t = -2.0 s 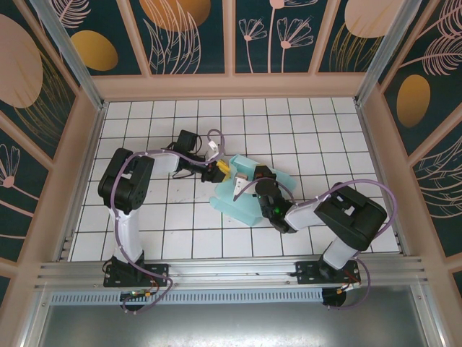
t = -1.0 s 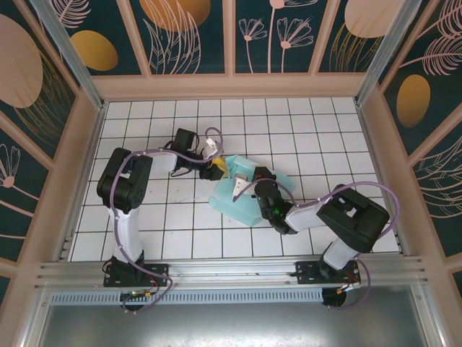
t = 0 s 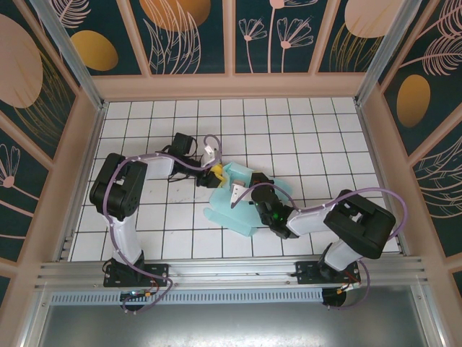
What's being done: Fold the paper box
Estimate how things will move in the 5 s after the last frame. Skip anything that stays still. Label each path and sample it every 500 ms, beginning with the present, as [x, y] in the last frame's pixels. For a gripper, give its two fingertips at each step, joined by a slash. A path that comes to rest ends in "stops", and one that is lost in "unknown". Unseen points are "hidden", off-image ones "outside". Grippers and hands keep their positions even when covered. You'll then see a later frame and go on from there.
mint green paper box: [245, 198] [245, 198] [243, 196] [241, 194] [235, 191] [233, 191] [238, 192] stops
robot's left gripper: [225, 173]/[226, 182] [227, 173]/[228, 180] [227, 171]/[230, 177] [228, 169]/[230, 173] [226, 166]/[228, 168] [226, 165]/[226, 166] [232, 168]/[233, 169] [233, 167]/[234, 169] [235, 166]/[237, 168] stops
robot's right gripper: [255, 173]/[255, 173] [255, 173]/[255, 173] [255, 173]/[255, 173] [254, 172]/[254, 171] [248, 178]/[251, 171] [234, 170]/[250, 159] [249, 152]/[262, 153] [241, 162]/[251, 165] stops

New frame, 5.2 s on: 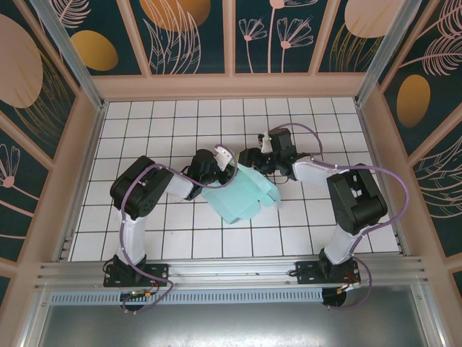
mint green paper box: [239, 189] [240, 188] [247, 173] [255, 155] [256, 148] [257, 149] [257, 151] [257, 153] [253, 149] [246, 146] [242, 149]
robot's left gripper: [236, 165]/[238, 167] [237, 165]/[238, 166] [235, 159]/[235, 160] [240, 142]/[240, 142] [245, 136]/[245, 136] [247, 136]/[247, 136] [247, 136]/[247, 136] [246, 136]/[246, 136] [243, 135]/[244, 134] [227, 134]/[228, 134] [221, 139]/[222, 139]
robot's right gripper: [239, 161]/[248, 165] [239, 160]/[248, 164] [269, 142]/[280, 148] [295, 151]/[302, 158] [280, 150]/[282, 154] [277, 141]/[279, 145] [275, 139]/[277, 142] [275, 141]/[276, 143] [278, 136]/[284, 141] [256, 121]/[264, 124] [237, 122]/[245, 123]

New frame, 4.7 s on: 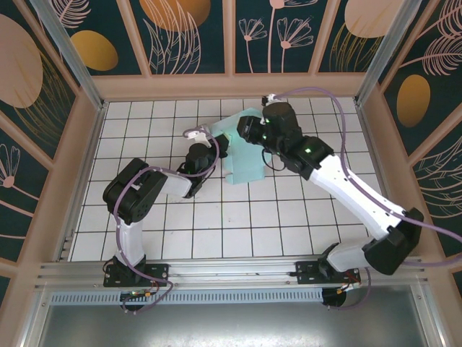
mint green paper box: [243, 146] [242, 150] [242, 150] [241, 150] [241, 158] [239, 163] stops
robot's left gripper: [224, 135]/[225, 135] [220, 139]/[221, 139] [220, 139]/[221, 139] [220, 142]/[221, 141] [219, 149]/[219, 149] [219, 153]/[219, 153] [221, 151]/[221, 151] [219, 155]/[219, 155] stops
robot's right gripper: [242, 122]/[250, 124] [234, 123]/[242, 124] [237, 125]/[238, 125] [235, 124]/[250, 126] [285, 112]/[295, 115] [260, 131]/[266, 130] [248, 142]/[255, 139] [245, 144]/[252, 140] [246, 141]/[252, 136] [247, 135]/[252, 131] [247, 130]/[249, 129]

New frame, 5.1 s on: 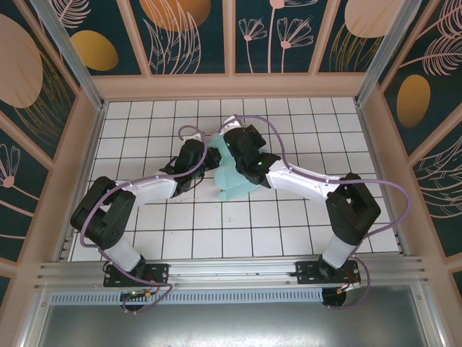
mint green paper box: [238, 162] [238, 162] [238, 161] [237, 162] [224, 179] [217, 192] [219, 188] [222, 189] [222, 189] [231, 178] [235, 172]
robot's left gripper: [217, 153]/[218, 153] [217, 154]/[218, 153] [218, 152]/[219, 151] [218, 151]/[219, 151] [213, 151]/[213, 151] [203, 180]/[203, 181] [199, 177]/[214, 187] [189, 133]/[216, 138] [145, 148]/[172, 139] [146, 162]/[172, 155] [163, 162]/[188, 158]
robot's right gripper: [247, 130]/[250, 128] [248, 129]/[249, 128] [237, 136]/[254, 126] [235, 128]/[262, 117] [264, 133]/[290, 128] [267, 139]/[292, 134] [265, 141]/[290, 136] [259, 145]/[283, 139] [224, 170]/[244, 160] [236, 164]/[256, 161] [272, 164]/[292, 167]

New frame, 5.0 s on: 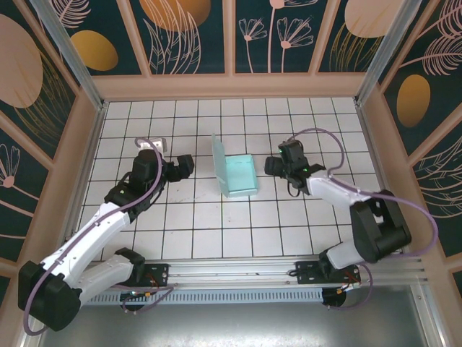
mint green paper box: [235, 172] [233, 171] [213, 160] stops
robot's left gripper: [163, 162]/[188, 158] [161, 161]/[186, 156] [142, 168]/[167, 156] [157, 170]/[182, 162] [158, 170]/[183, 164] [156, 170]/[181, 164] [155, 170]/[181, 163] [155, 170]/[181, 164] [158, 164]/[184, 159] [172, 133]/[193, 138] [178, 147]/[191, 155]
robot's right gripper: [271, 164]/[292, 166] [261, 184]/[275, 185] [218, 190]/[235, 186] [238, 165]/[251, 163] [236, 171]/[244, 169] [237, 173]/[243, 172] [238, 175]/[239, 174] [238, 173]/[239, 173] [236, 167]/[255, 163] [241, 168]/[259, 162] [243, 169]/[261, 163]

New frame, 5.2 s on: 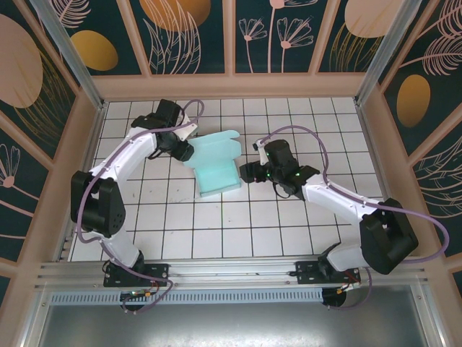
mint green paper box: [214, 162] [214, 162] [218, 164] [221, 169] [222, 172] [222, 171] [223, 171] [222, 165] [223, 156] [224, 151] [224, 150]
robot's left gripper: [179, 148]/[188, 154] [184, 155]/[186, 157] [188, 156]/[188, 156] [193, 163]/[193, 163] [194, 165]/[194, 165] [194, 165]/[194, 165] [194, 165]/[194, 165] [195, 160]/[195, 160] [198, 147]/[198, 147] [205, 143]/[205, 143] [206, 147]/[206, 147]
robot's right gripper: [243, 169]/[261, 163] [244, 169]/[261, 163] [243, 167]/[261, 161] [247, 158]/[261, 144] [248, 161]/[253, 153] [248, 162]/[250, 160] [245, 159]/[246, 157] [245, 155]/[245, 155] [243, 142]/[243, 142] [245, 138]/[245, 138] [244, 148]/[244, 148]

